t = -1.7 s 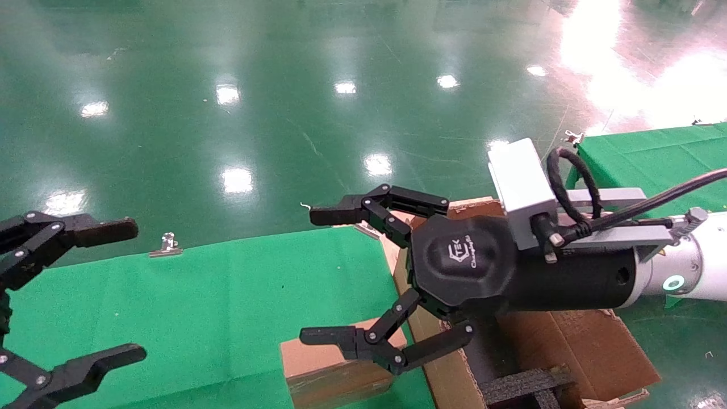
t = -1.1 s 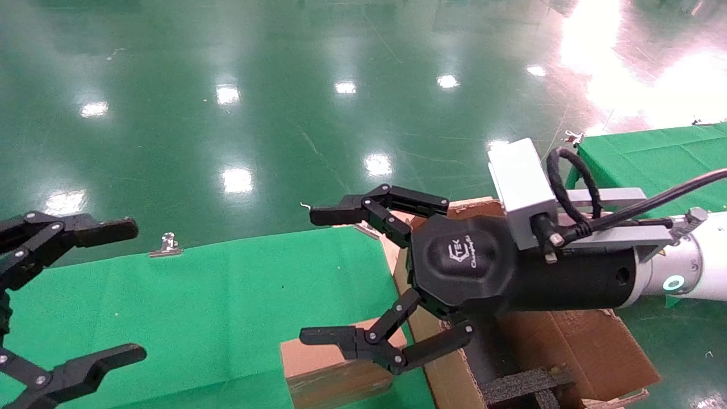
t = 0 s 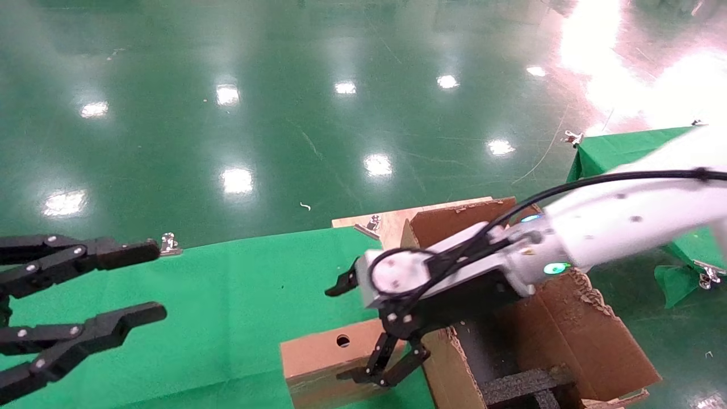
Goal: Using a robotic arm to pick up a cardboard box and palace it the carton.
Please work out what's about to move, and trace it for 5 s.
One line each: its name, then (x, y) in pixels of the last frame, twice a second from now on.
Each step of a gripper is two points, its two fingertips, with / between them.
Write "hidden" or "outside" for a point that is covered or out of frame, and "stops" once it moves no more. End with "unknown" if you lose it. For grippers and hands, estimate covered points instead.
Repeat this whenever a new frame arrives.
small cardboard box: (342, 367) (342, 367) (342, 367) (342, 367) (342, 368) (343, 366) (348, 282) (354, 177) (491, 203) (537, 237) (551, 264)
robot's left gripper: (73, 331)/(68, 266) (79, 306)/(78, 285) (80, 299)/(79, 291) (79, 309)/(77, 282) (70, 336)/(65, 263) (55, 360)/(50, 251) (51, 366)/(45, 248) stops
robot's right gripper: (339, 374)/(328, 308) (358, 378)/(340, 323) (371, 376)/(348, 325) (370, 376)/(348, 328) (364, 371)/(349, 337) (357, 353)/(350, 336) (351, 244)/(346, 229) (383, 172)/(379, 156) (506, 188)/(504, 173) (564, 245)/(563, 231) (560, 255)/(562, 242)

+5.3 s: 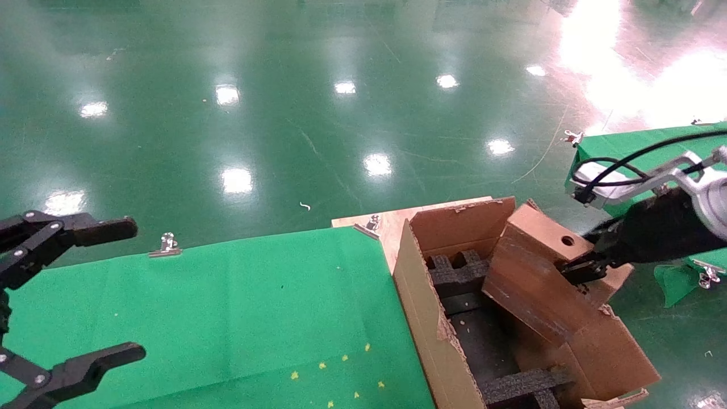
small cardboard box: (553, 274) (565, 278) (568, 278) (565, 288) (559, 301) (552, 313) (541, 318) (538, 319) (531, 323) (518, 329) (518, 329)
robot's right gripper: (562, 263)/(569, 254) (569, 263)/(579, 258) (576, 262)/(586, 258) (575, 276)/(585, 273) (564, 297)/(573, 295) (554, 309)/(562, 306) (543, 316)/(551, 313) (540, 319)/(549, 316) (536, 305)/(554, 299) (498, 237)/(529, 226) (442, 182)/(477, 168)

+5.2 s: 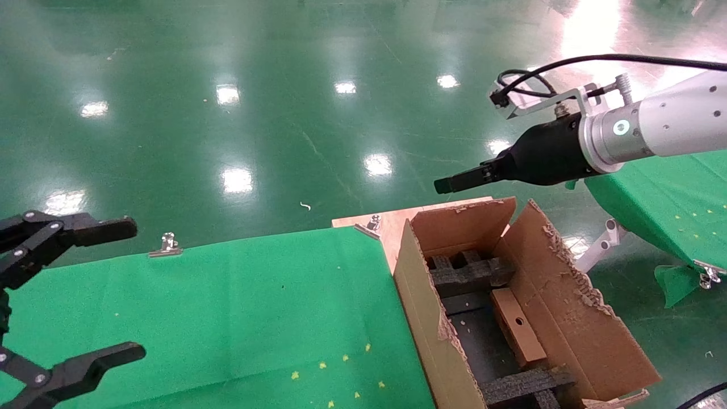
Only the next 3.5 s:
robot's right gripper: (439, 180)/(474, 165) (421, 199)/(454, 182) (367, 238)/(394, 211) (325, 273)/(344, 230) (302, 305)/(313, 236) (306, 331)/(309, 232) stops

